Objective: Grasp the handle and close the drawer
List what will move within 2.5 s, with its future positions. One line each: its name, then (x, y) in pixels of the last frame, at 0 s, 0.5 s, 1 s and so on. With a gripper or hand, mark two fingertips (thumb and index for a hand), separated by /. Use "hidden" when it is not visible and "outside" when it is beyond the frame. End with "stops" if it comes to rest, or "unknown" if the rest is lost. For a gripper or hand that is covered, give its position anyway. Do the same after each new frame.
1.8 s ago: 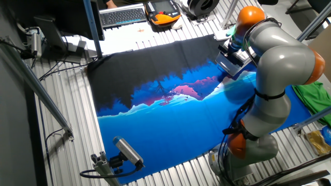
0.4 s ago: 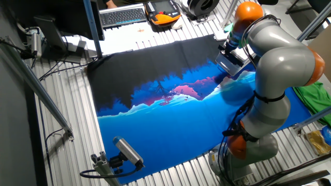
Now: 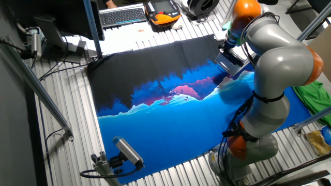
human hand: (108, 8)/(116, 7) (108, 8)/(117, 7) outside outside (120, 2)/(117, 4) (122, 3)/(120, 7)
gripper: (222, 54)/(222, 54) (222, 53)/(222, 53) (220, 54)/(220, 54) (218, 56)/(218, 56) (216, 58)/(216, 58) (215, 59)/(215, 59)

